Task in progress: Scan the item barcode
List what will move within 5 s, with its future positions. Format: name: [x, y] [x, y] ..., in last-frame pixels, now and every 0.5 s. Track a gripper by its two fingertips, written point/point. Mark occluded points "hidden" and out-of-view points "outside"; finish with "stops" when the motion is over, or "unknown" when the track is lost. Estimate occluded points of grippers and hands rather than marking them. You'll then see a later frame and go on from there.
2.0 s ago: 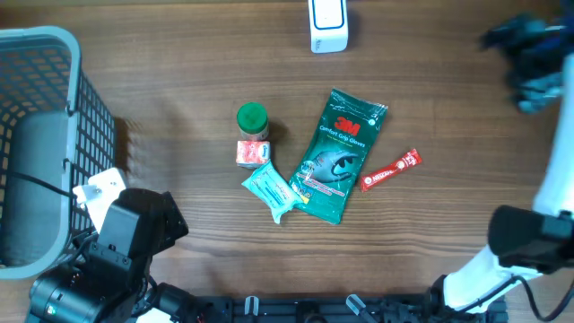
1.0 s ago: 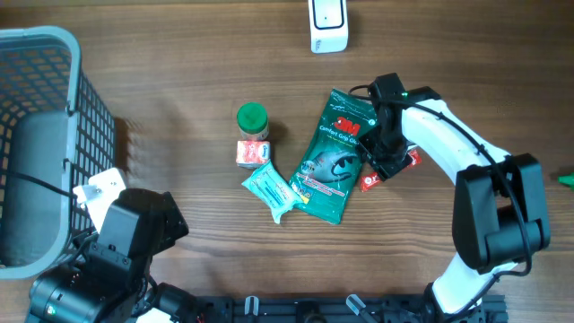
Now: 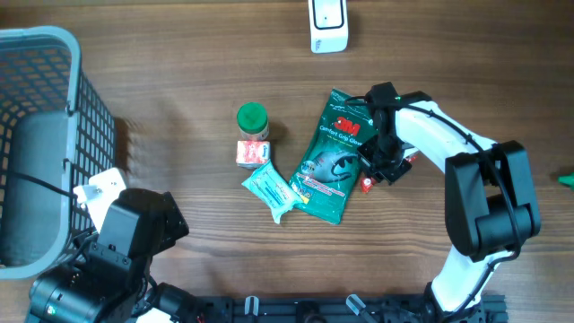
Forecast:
red Nescafe stick sachet: [389, 171] [385, 170] [380, 169] [362, 162] [324, 145] [286, 129] [285, 134] [293, 144] [301, 137] [308, 101] [309, 78]
robot's right gripper: [372, 180]/[374, 182] [371, 180]/[376, 184] [373, 185]/[374, 186] [339, 167]/[341, 168] [306, 154]/[306, 153] [281, 159]/[280, 157] [273, 144]/[272, 141] [275, 137]/[274, 135] [273, 134]/[271, 131] [290, 125]/[291, 124] [306, 106]/[308, 106]

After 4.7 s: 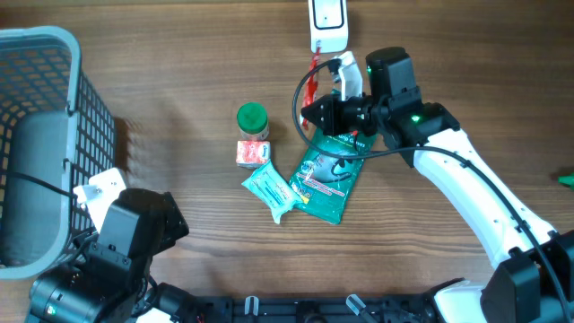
red Nescafe stick sachet: [311, 87] [308, 72] [318, 37] [378, 31] [484, 64] [549, 151] [552, 157] stops
green 3M gloves packet: [338, 156] [338, 156] [338, 156] [338, 156] [338, 156] [338, 156] [338, 156] [338, 156] [352, 159] [365, 161] [374, 162]
robot's right gripper: [306, 110]/[307, 109] [301, 99]/[302, 99] [306, 42]/[307, 42] [335, 54]/[337, 55] [522, 73]/[524, 75] [541, 137]/[548, 152] [552, 93]/[568, 141] [371, 96]/[409, 123] [296, 138]/[330, 147] [328, 158]/[331, 158] [340, 170]/[365, 164]

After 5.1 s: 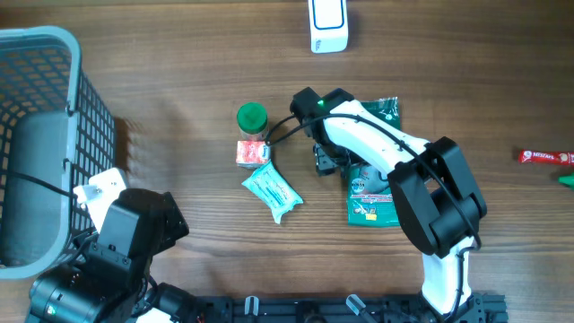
green 3M gloves packet: [375, 162] [376, 162] [367, 162] [318, 190] [303, 181] [298, 182] [300, 179] [313, 162] [337, 118] [338, 108] [322, 98]
robot's left gripper: [110, 226]/[166, 202] [110, 226]/[166, 202] [110, 226]/[166, 202] [110, 226]/[166, 202] [110, 226]/[166, 202] [110, 226]/[166, 202] [111, 225]/[166, 201] [188, 174]/[232, 156] [246, 149]/[273, 127] [277, 125]/[292, 111] [293, 106]/[298, 92]
robot's right gripper: [334, 169]/[369, 160] [344, 158]/[378, 155] [356, 162]/[357, 162] [302, 186]/[303, 185] [288, 173]/[288, 173] [281, 175]/[281, 175] [283, 169]/[283, 169] [299, 142]/[299, 143] [323, 87]/[323, 88] [320, 85]/[320, 86] [316, 68]/[316, 69]

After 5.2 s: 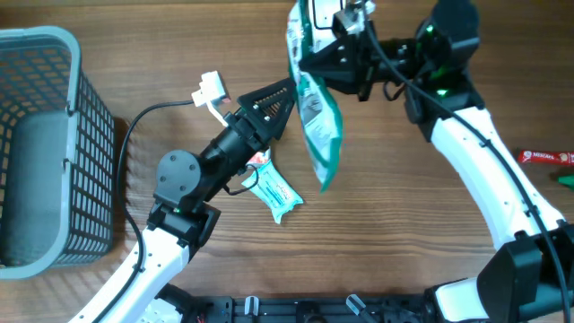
green 3M gloves packet: [314, 92] [327, 81] [324, 81] [316, 79] [318, 79] [320, 103] [315, 127] [291, 131] [290, 127] [291, 123] [312, 130]
robot's left gripper: [294, 92]/[293, 83] [295, 98]/[294, 84] [293, 89]/[288, 78] [299, 82]/[290, 71] [291, 73]/[290, 72] [288, 75]/[288, 75] [298, 132]/[298, 132] [270, 117]/[270, 117] [268, 112]/[268, 112] stops
robot's right gripper: [299, 69]/[299, 71] [312, 51]/[312, 53] [310, 49]/[309, 51] [300, 45]/[300, 47] [309, 40]/[309, 42] [336, 44]/[335, 69] [335, 96]/[347, 113] [374, 106]/[389, 119] [341, 136]/[340, 122] [303, 130]/[300, 121] [288, 137]/[288, 137]

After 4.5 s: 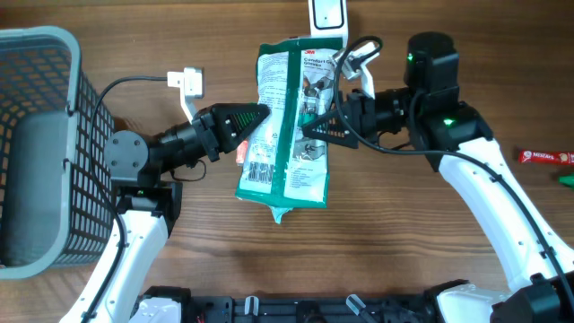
green 3M gloves packet: [291, 123] [312, 130] [333, 138] [352, 151] [370, 139] [392, 83] [380, 38] [354, 5] [342, 10] [430, 22] hidden
robot's left gripper: [267, 110]/[267, 110] [267, 109]/[267, 110] [268, 123]/[271, 141] [233, 196]/[261, 198] [203, 201]/[239, 195] stops
robot's right gripper: [303, 130]/[300, 121] [288, 137]/[288, 137] [321, 126]/[321, 126] [342, 154]/[342, 154] [349, 191]/[349, 190] [368, 101]/[368, 101] [361, 27]/[362, 26] [338, 21]/[339, 20] [326, 15]/[327, 15] outside outside

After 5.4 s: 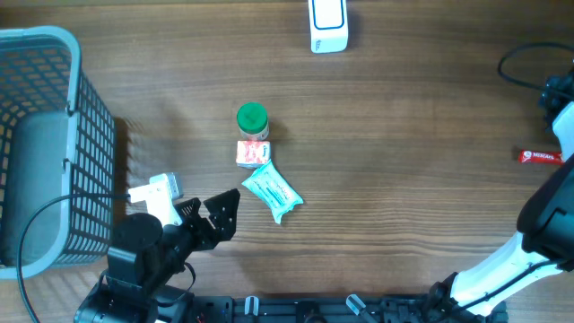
small jar with green lid: [253, 121] [253, 121] [253, 121] [253, 121] [253, 121] [300, 134] [327, 142] [332, 144] stops
robot's right gripper: [564, 89]/outside [459, 29]/[512, 36] [269, 95]/[308, 91] [235, 111]/[271, 96] [234, 124]/[263, 109] [275, 123]/[301, 114] [320, 136]/[348, 134] [316, 137]/[362, 141] [318, 67]/[366, 83] [324, 101]/[361, 119] [321, 126]/[359, 139]

